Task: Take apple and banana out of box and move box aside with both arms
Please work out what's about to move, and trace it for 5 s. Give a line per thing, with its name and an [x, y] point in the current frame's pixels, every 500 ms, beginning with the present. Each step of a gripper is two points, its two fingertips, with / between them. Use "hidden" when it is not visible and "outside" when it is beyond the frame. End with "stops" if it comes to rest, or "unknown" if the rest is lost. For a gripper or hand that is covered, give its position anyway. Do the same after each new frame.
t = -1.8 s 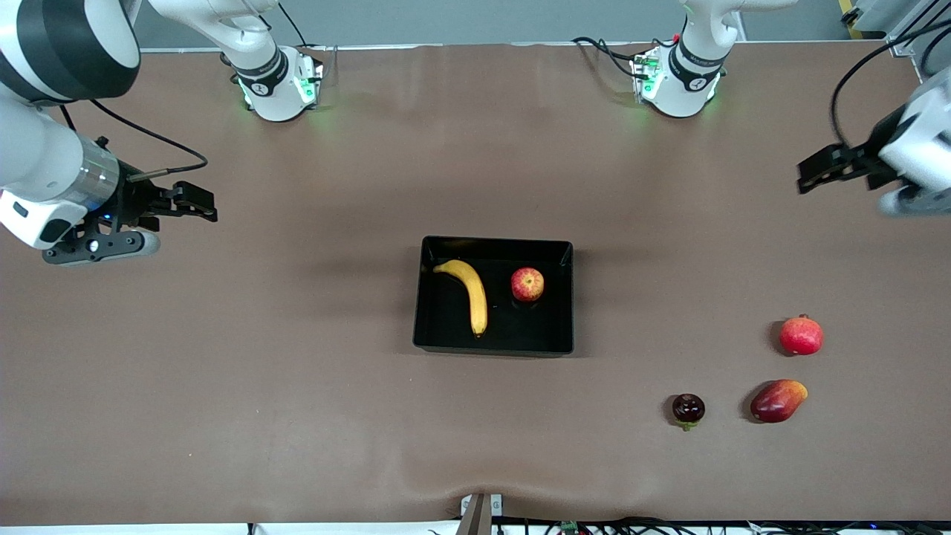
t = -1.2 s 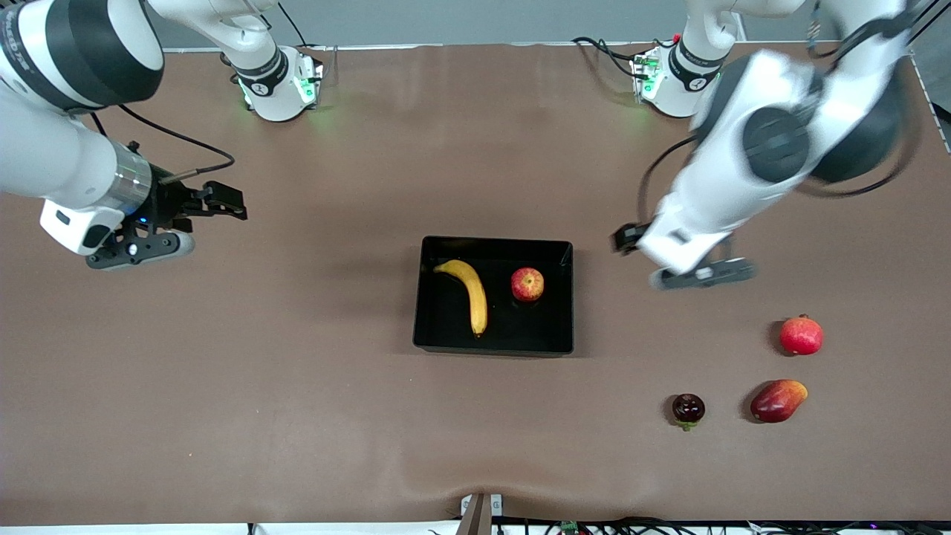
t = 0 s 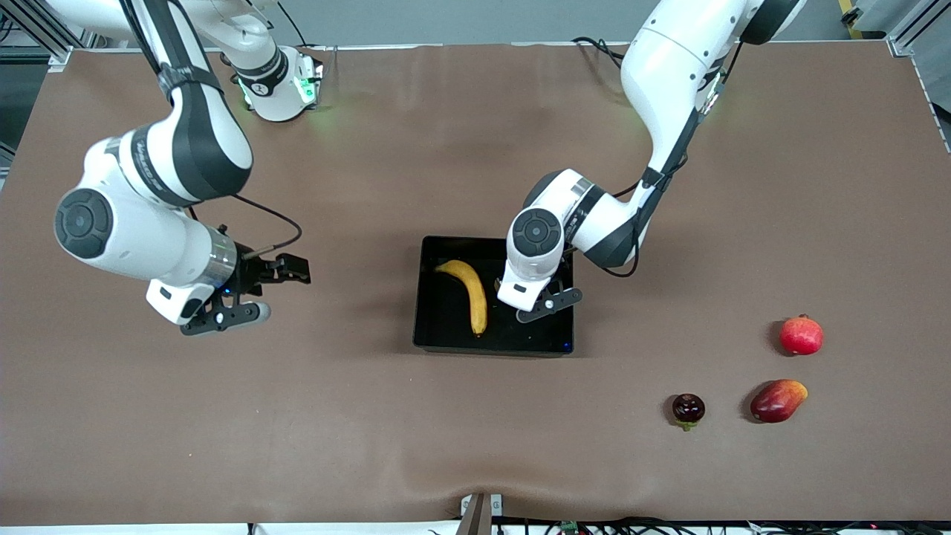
red-yellow apple: hidden hidden hidden [643, 291] [722, 310] [738, 330] [734, 337] stops
robot's left gripper: [510, 289]/[548, 274] [509, 292]/[544, 277] [515, 297]/[545, 283] [628, 297]/[666, 286] [720, 312]/[757, 306] [724, 333]/[758, 331] [719, 341]/[751, 339] [720, 342]/[761, 339] [681, 314]/[726, 310] [548, 296]/[594, 293] [467, 299]/[509, 293]
robot's right gripper: [262, 290]/[307, 279] [283, 305]/[327, 294] [311, 308]/[351, 298] [326, 313]/[366, 303] [347, 314]/[386, 305] [353, 316]/[392, 306] [353, 316]/[391, 307] [350, 318]/[388, 309] [344, 322]/[382, 314] stops

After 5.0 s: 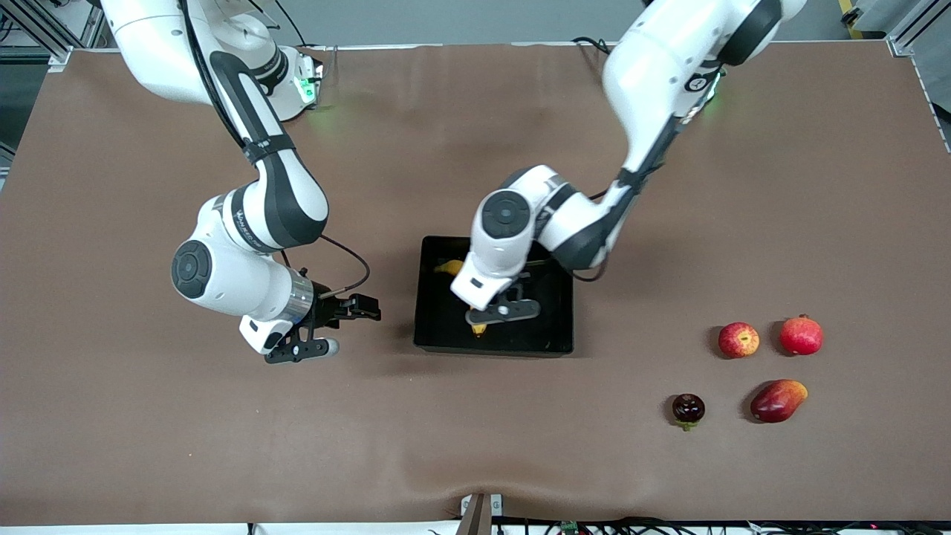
yellow banana: [468, 293] [468, 293] [464, 296] [470, 304] [525, 325] [611, 342] [674, 328] [690, 306] [708, 282] [736, 263] [760, 272]
black plastic box: [493, 296] [493, 296] [490, 296] [489, 298] [489, 299] [489, 299] [489, 299] [489, 299] [491, 299] [493, 300] [474, 310]
robot's left gripper: [470, 299]/[511, 294] [443, 299]/[481, 292] [453, 299]/[472, 295] [460, 305]/[476, 301] [506, 324]/[526, 320] [618, 354]/[638, 349] [680, 332]/[697, 329] [682, 311]/[698, 308] [704, 285]/[719, 281] [730, 266]/[745, 260] [757, 275]/[772, 272]
robot's right gripper: [339, 323]/[378, 316] [340, 322]/[378, 315] [340, 322]/[378, 314] [340, 322]/[378, 315] [342, 321]/[381, 314] [374, 309]/[412, 299] [391, 308]/[427, 298] [400, 304]/[432, 295] [415, 298]/[431, 294] [419, 298]/[422, 298] [412, 308]/[414, 308]

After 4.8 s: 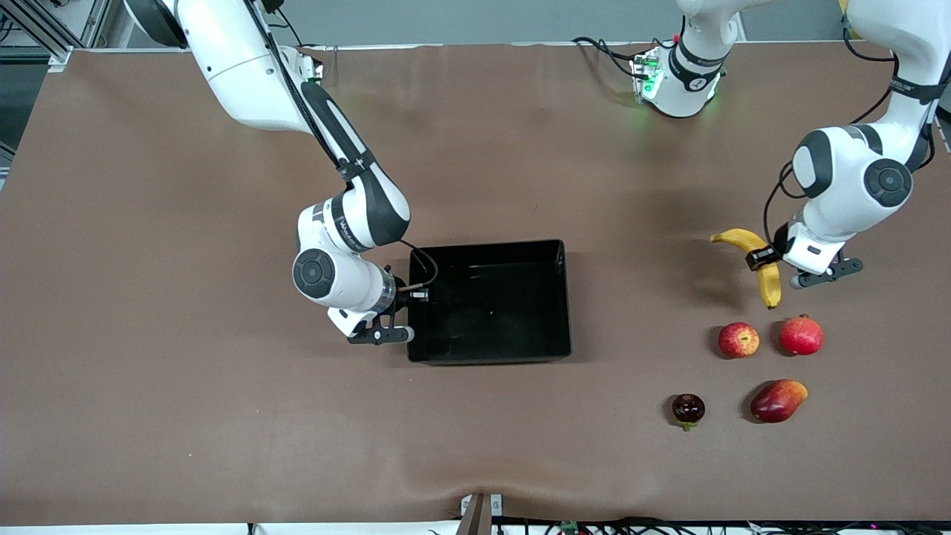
yellow banana: [756, 263] [764, 283] [757, 293] [747, 298] [744, 303] [748, 304] stops
black plastic box: [489, 302] [456, 320] [390, 334] [316, 331] [274, 318] [247, 307] [220, 297] [206, 295] [212, 301] [219, 302] [229, 302]
robot's left gripper: [751, 268]/[766, 263] [762, 285]/[777, 282] [754, 297]/[768, 295] [744, 304]/[759, 302] [736, 310]/[751, 309] [736, 312]/[751, 312] [745, 311]/[760, 311] [748, 311]/[767, 311] [767, 304]/[809, 303] [836, 250]/[893, 244] [893, 210]/outside
robot's right gripper: [417, 303]/[419, 302] [388, 312]/[390, 312] [321, 319]/[323, 319] [244, 319]/[246, 320] [197, 313]/[199, 313] [158, 302]/[160, 302] [139, 290]/[141, 290] [140, 288]/[142, 288] [145, 296]/[147, 296] [153, 298]/[155, 298] [161, 299]/[163, 299]

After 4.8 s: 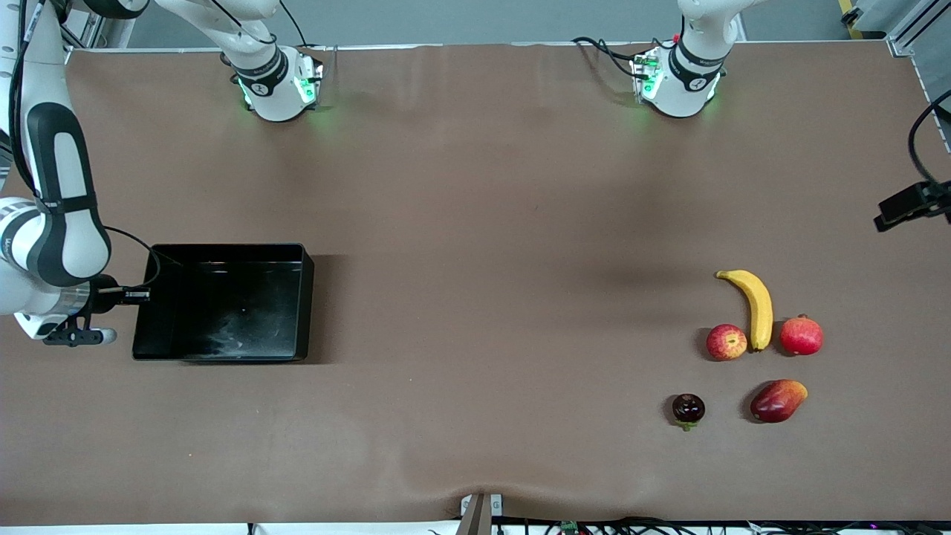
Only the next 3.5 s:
robot's left gripper: [879, 226]/[944, 219] [873, 190]/[944, 183] [832, 166]/[904, 162] [828, 146]/[896, 140] [827, 143]/[894, 137] [824, 138]/[890, 133] stops
robot's right gripper: [158, 299]/[160, 299] [162, 299]/[166, 299] [149, 303]/[170, 302] [103, 318]/[143, 315] [26, 293]/[84, 282] [23, 228]/[85, 220] [40, 187]/[100, 181] [46, 178]/[105, 174]

